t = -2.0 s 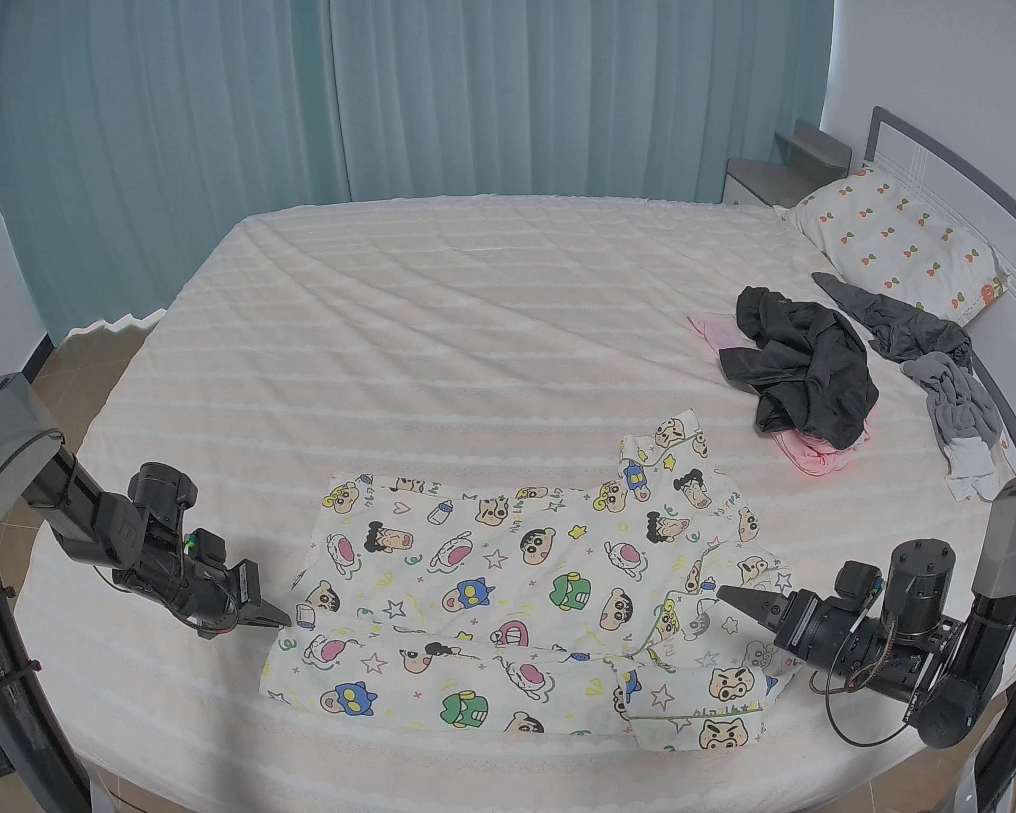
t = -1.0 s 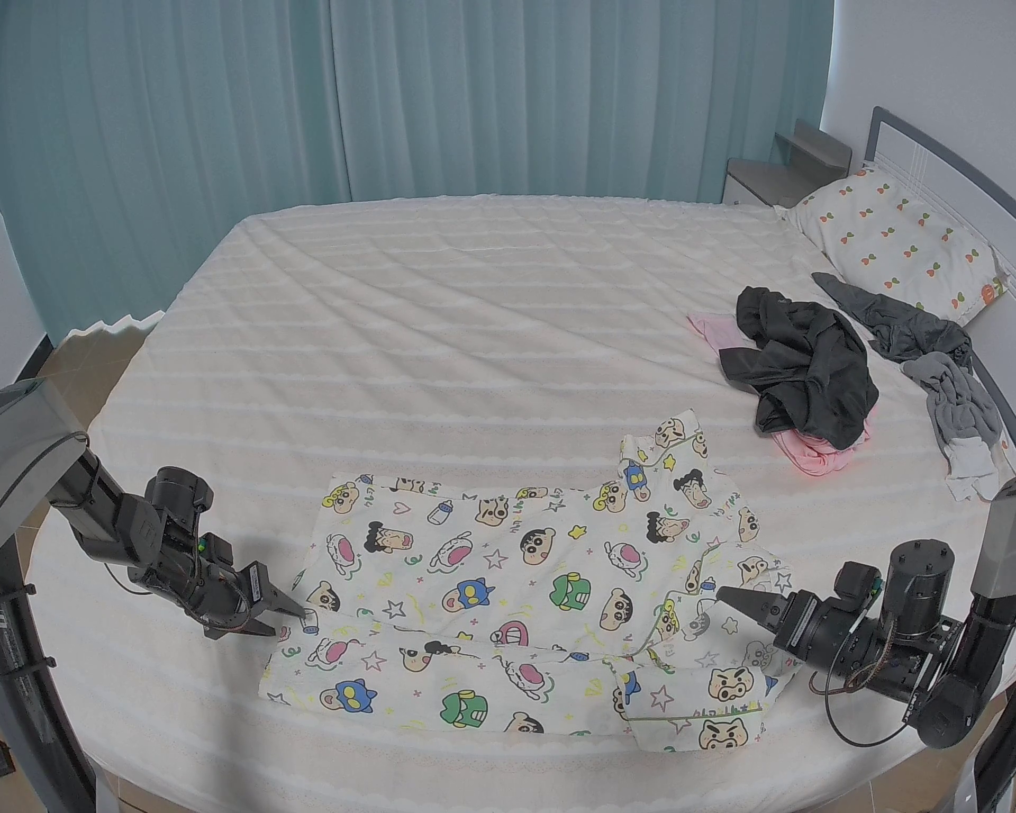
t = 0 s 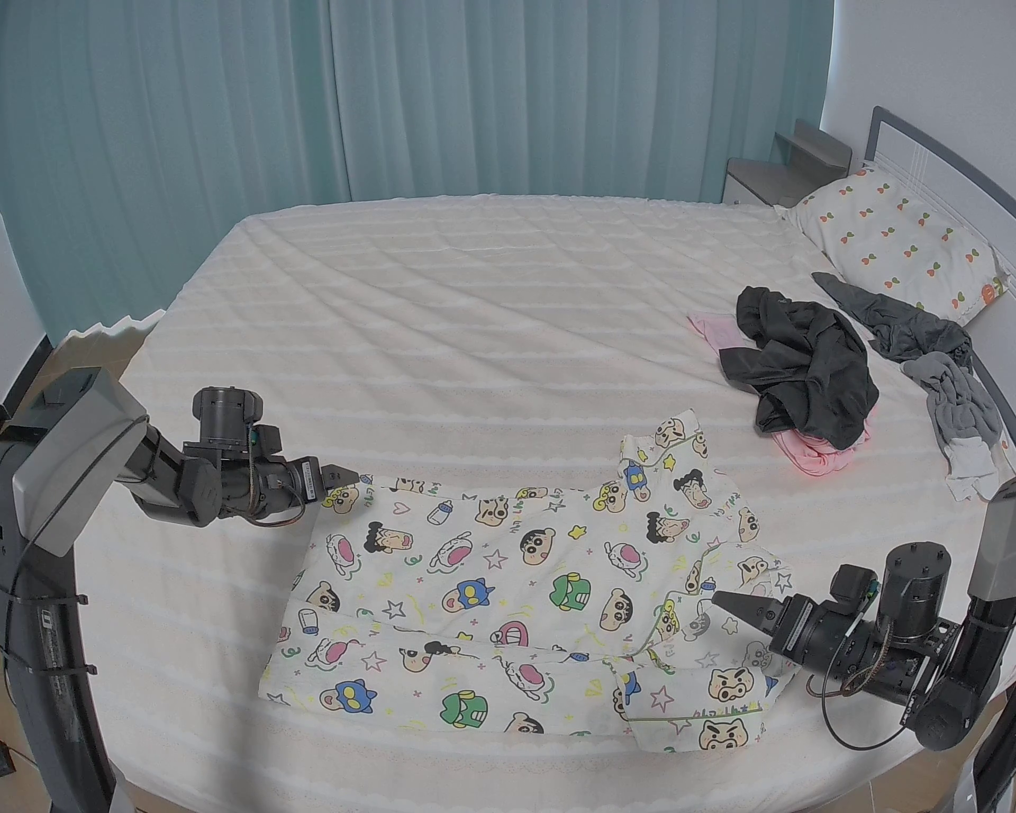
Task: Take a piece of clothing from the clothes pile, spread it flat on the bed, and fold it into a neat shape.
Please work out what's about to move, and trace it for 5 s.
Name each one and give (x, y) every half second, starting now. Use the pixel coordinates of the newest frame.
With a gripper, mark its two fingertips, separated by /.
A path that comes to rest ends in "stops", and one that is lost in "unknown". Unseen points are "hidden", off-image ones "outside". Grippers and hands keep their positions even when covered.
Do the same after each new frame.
robot's left gripper: (298, 494)/(353, 480) (318, 502)/(371, 483) (349, 507)/(357, 504) (337, 499)/(339, 498) (330, 486)/(333, 484) (321, 476)/(324, 475) (322, 478)/(325, 477) (323, 479)/(325, 477) (318, 464)/(320, 463) stops
robot's right gripper: (717, 597)/(758, 622) (715, 599)/(756, 624) (718, 593)/(759, 619) (711, 508)/(757, 536) (702, 455)/(752, 477) (686, 480)/(733, 497) (680, 484)/(714, 496) (704, 469)/(707, 470) (711, 477)/(712, 478) (708, 482)/(709, 483) (673, 475)/(713, 492)

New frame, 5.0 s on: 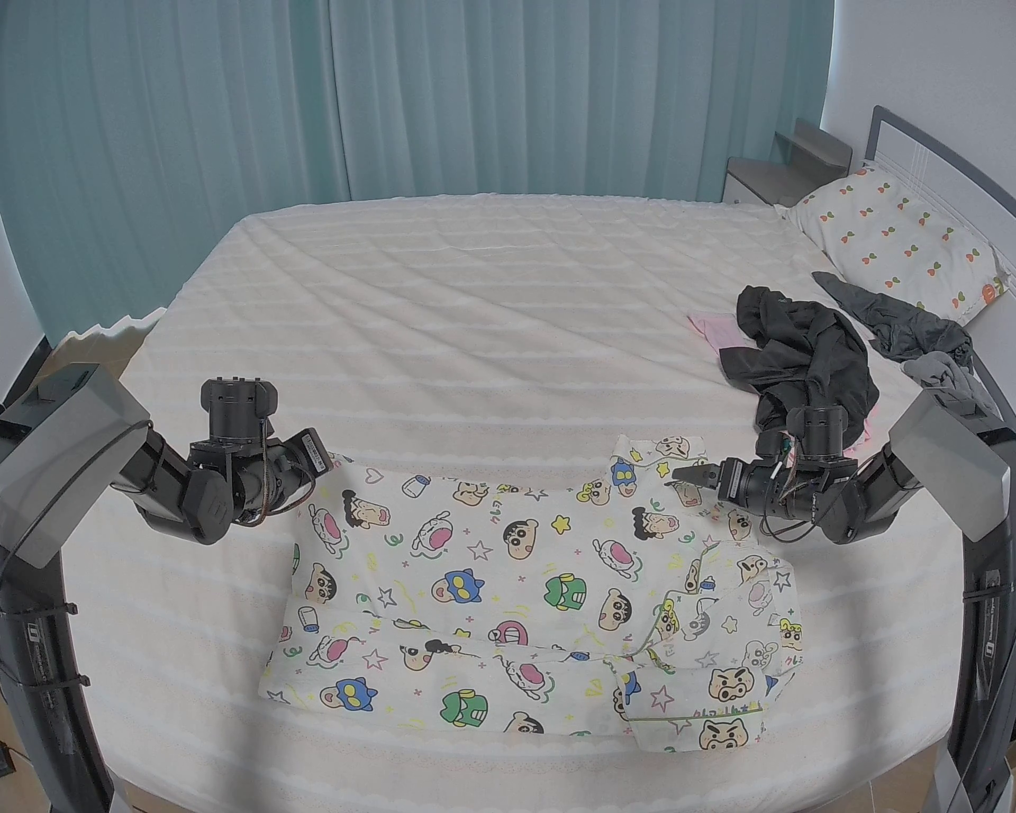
cartoon print pajama shirt: (538, 599) (538, 600) (538, 600) (535, 603) (534, 623) (533, 643) stops
robot's left gripper: (315, 461)/(318, 460) (321, 461)/(323, 460) (313, 461)/(316, 459) (297, 461)/(299, 459) (289, 480)/(292, 478) (295, 520)/(297, 518) (304, 560)/(306, 559) (282, 593)/(331, 570) (260, 595)/(299, 549) (255, 608)/(263, 541) (249, 617)/(256, 556)
robot's right gripper: (673, 475)/(713, 492) (684, 488)/(687, 489) (701, 481)/(702, 481) (715, 491)/(716, 491) (727, 538)/(728, 538) (733, 616)/(734, 616) (734, 640)/(735, 640) (721, 668)/(755, 656) (769, 637)/(805, 632) (763, 552)/(797, 561) (725, 556)/(769, 565)

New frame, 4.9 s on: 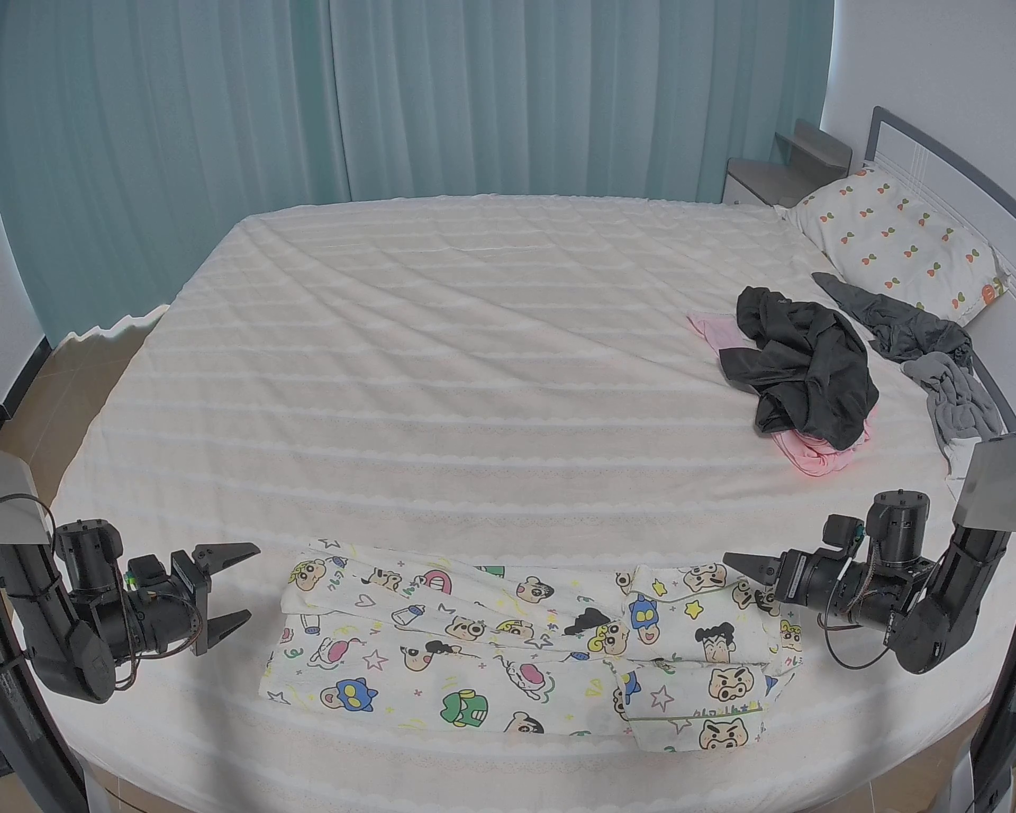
robot's left gripper: (247, 611)/(255, 549) (251, 622)/(258, 560) (252, 627)/(262, 568) (252, 628)/(263, 569) (252, 628)/(263, 570) (252, 628)/(262, 569) (254, 586)/(288, 543) (279, 598)/(332, 583) (302, 598)/(313, 595) (300, 606)/(302, 606) (269, 613)/(320, 599)
robot's right gripper: (727, 557)/(771, 566) (711, 568)/(755, 572) (711, 608)/(756, 613) (715, 609)/(747, 614) (737, 618)/(739, 618) (734, 621)/(763, 624) (735, 603)/(776, 612) (739, 594)/(777, 606) (737, 597)/(776, 608) stops

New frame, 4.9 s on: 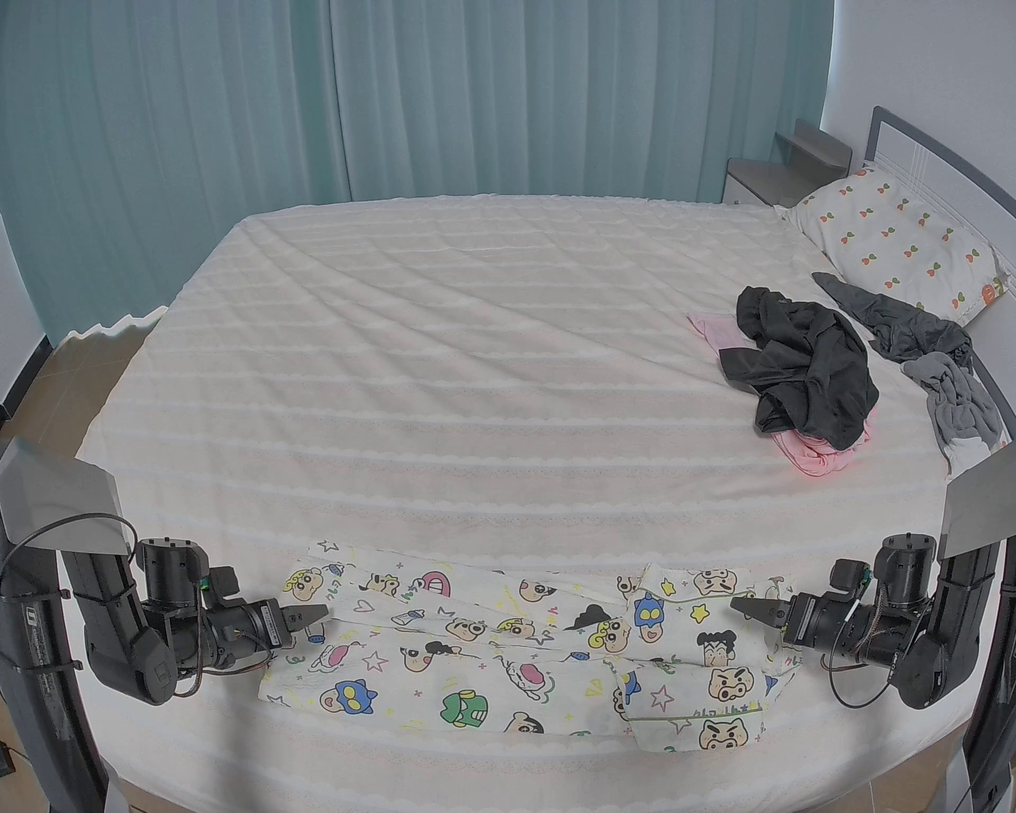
robot's left gripper: (275, 620)/(323, 608) (258, 586)/(307, 564) (287, 559)/(339, 535) (297, 571)/(347, 539) (303, 573)/(349, 539) (318, 558)/(320, 556) (312, 536)/(314, 534) (307, 498)/(309, 496) (307, 467)/(309, 466) (310, 451)/(312, 450) (303, 476)/(305, 475)

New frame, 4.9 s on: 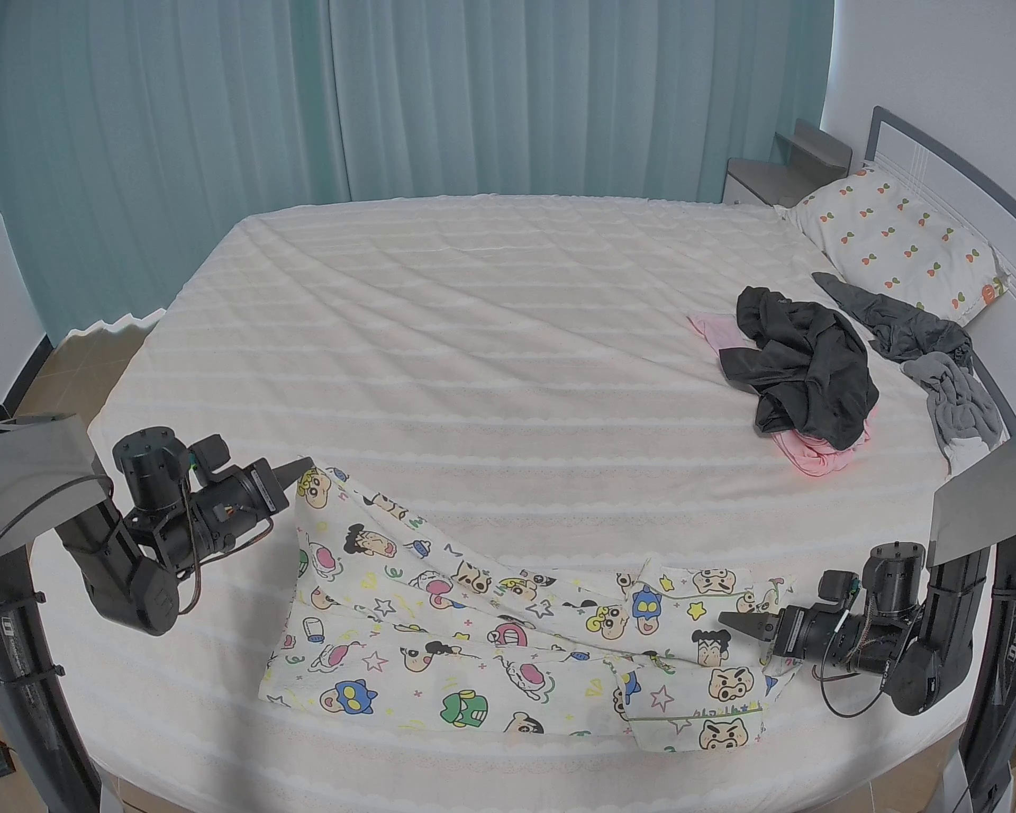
robot's left gripper: (305, 463)/(307, 462) (295, 527)/(297, 526) (287, 570)/(289, 570) (288, 618)/(290, 617) (260, 609)/(301, 596) (264, 531)/(311, 500) (359, 539)/(407, 497) (371, 589)/(422, 549) (362, 593)/(413, 554) (349, 613)/(402, 576) (291, 560)/(343, 525)

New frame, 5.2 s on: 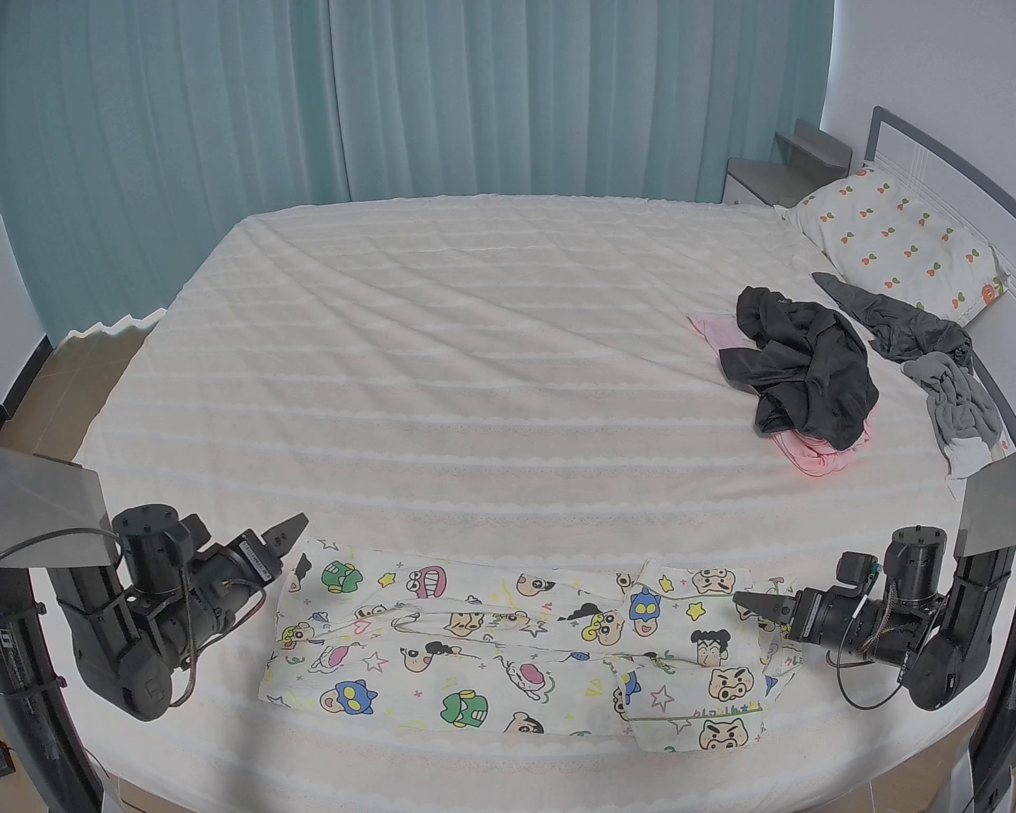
cartoon print pajama shirt: (530, 646) (530, 646) (530, 646) (530, 646) (530, 646) (530, 646) (530, 647) (531, 649) (532, 651) (506, 645) (432, 631)
robot's left gripper: (255, 554)/(303, 520) (239, 626)/(275, 593) (236, 650)/(275, 622) (251, 619)/(297, 603) (253, 613)/(307, 600) (253, 598)/(309, 610) (275, 613)/(331, 617) (310, 621)/(337, 620) (320, 637)/(324, 637) (277, 604)/(281, 603) (203, 565)/(206, 564)
robot's right gripper: (736, 597)/(777, 605) (771, 615)/(816, 631) (803, 579)/(831, 628) (814, 559)/(832, 618) stops

